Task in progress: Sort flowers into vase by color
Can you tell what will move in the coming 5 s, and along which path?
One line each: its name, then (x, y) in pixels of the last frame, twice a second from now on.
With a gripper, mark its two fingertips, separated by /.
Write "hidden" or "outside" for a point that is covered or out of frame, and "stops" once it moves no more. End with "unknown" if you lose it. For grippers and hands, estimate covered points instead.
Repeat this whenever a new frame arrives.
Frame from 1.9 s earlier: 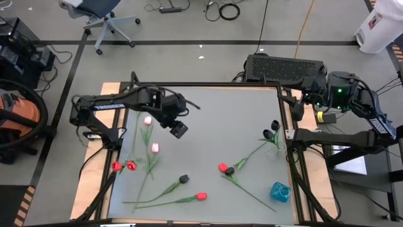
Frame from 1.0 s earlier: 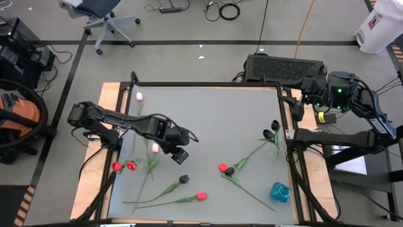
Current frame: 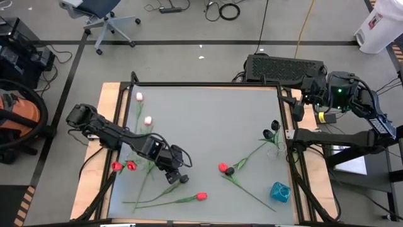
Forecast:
black tulip: (164, 191) (164, 191) (164, 191) (164, 191) (164, 191) (164, 191) (164, 191) (164, 191) (166, 190) (170, 188) (173, 184)
robot's left gripper: (172, 168)/(176, 175) (176, 177)/(180, 183) (174, 180)/(179, 187) (175, 180)/(179, 186) (174, 182)/(179, 188) (175, 181)/(179, 187) (175, 181)/(180, 187) (179, 183)/(181, 186) (180, 185)/(180, 186) (184, 179)/(184, 179) (187, 172)/(187, 172)

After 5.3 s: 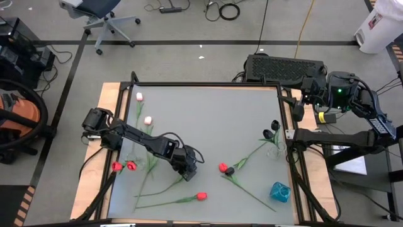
black tulip: (174, 182) (174, 182) (174, 182) (174, 182) (174, 182) (174, 182) (175, 183) (181, 178) (195, 160) (212, 135) (224, 117)
robot's left gripper: (187, 172)/(188, 173) (187, 169)/(189, 172) (184, 168)/(187, 171) (185, 170)/(187, 173) (186, 170)/(189, 173) (186, 172)/(189, 174) (188, 173)/(188, 173) (192, 171)/(192, 171) (210, 153)/(210, 153) (226, 126)/(226, 127) (233, 108)/(233, 108)

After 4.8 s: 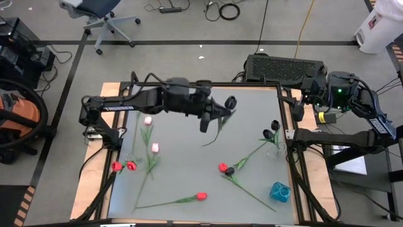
black tulip: (222, 120) (226, 113) (227, 113) (229, 108) (232, 98) (234, 83) (234, 76) (234, 73) (234, 75) (235, 79) (235, 81)
robot's left gripper: (231, 112)/(231, 113) (233, 107)/(233, 108) (233, 107)/(233, 108) (235, 104)/(235, 105) (236, 92)/(236, 93) (236, 73)/(236, 73) (235, 66)/(235, 66) (234, 64)/(234, 65) (234, 65)/(235, 65) (236, 71)/(237, 72) (237, 73)/(237, 73)
robot's right gripper: (276, 96)/(279, 86) (276, 96)/(279, 86) (276, 96)/(279, 86) (276, 96)/(279, 86) (276, 96)/(279, 86) (276, 96)/(279, 86) (274, 94)/(278, 84) (259, 81)/(262, 73) (237, 89)/(237, 81) (232, 92)/(231, 84) (231, 91)/(231, 89)

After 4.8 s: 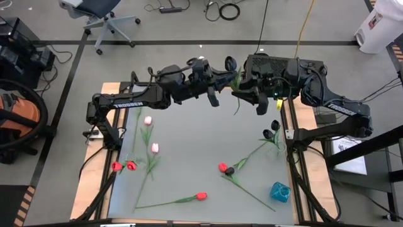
black tulip: (235, 81) (236, 82) (239, 78) (272, 72) (302, 70) (315, 86) (314, 97) (302, 107) (300, 110) (297, 113) (294, 112)
robot's left gripper: (237, 73)/(237, 73) (237, 73)/(237, 74) (238, 79)/(239, 81) (235, 82)/(236, 85) (216, 68)/(218, 70) (209, 61)/(210, 64) stops
robot's right gripper: (231, 93)/(231, 87) (231, 91)/(231, 90) (235, 87)/(235, 86) (260, 80)/(260, 80) (292, 77)/(292, 77) (310, 90)/(310, 90) (302, 101)/(302, 101) (295, 113)/(295, 113) (292, 118)/(292, 118) (293, 117)/(293, 117) (288, 117)/(288, 117)

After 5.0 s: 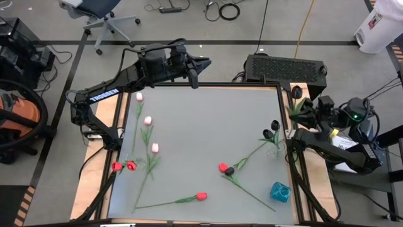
black tulip: (294, 112) (290, 117) (288, 117) (288, 117) (287, 117) (284, 122) (282, 127) (276, 132) (266, 134) stops
robot's left gripper: (209, 59)/(211, 62) (209, 59)/(211, 62) (209, 59)/(211, 62) (209, 59)/(211, 62) (209, 60)/(211, 62) (209, 61)/(211, 63) (211, 64)/(212, 66) (211, 66)/(213, 68) (212, 67)/(214, 70) (213, 70)/(215, 73) (213, 70)/(215, 73)
robot's right gripper: (288, 117)/(288, 117) (286, 123)/(286, 123) (285, 122)/(285, 122) (285, 123)/(284, 121) (285, 125)/(284, 120) (285, 130)/(283, 123) (285, 136)/(284, 128) (287, 142)/(287, 135) (287, 142)/(287, 135) (291, 128)/(288, 120) (303, 105)/(300, 96)

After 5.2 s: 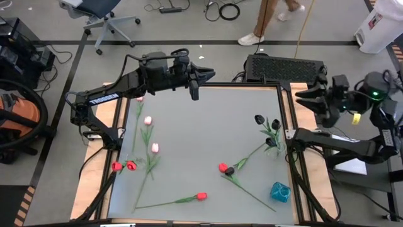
robot's left gripper: (213, 71)/(215, 74) (214, 72)/(215, 74) (214, 72)/(215, 75) (214, 77)/(215, 80) (213, 79)/(214, 82) (213, 79)/(215, 82) (214, 84)/(216, 87) (215, 86)/(216, 89) stops
robot's right gripper: (293, 100)/(292, 95) (279, 95)/(279, 95) (261, 80)/(261, 80) (241, 98)/(241, 98) (229, 116)/(229, 116) (229, 96)/(229, 96) (233, 94)/(233, 94) (233, 89)/(233, 89) (226, 93)/(226, 93) (223, 93)/(223, 93) (227, 110)/(227, 110)

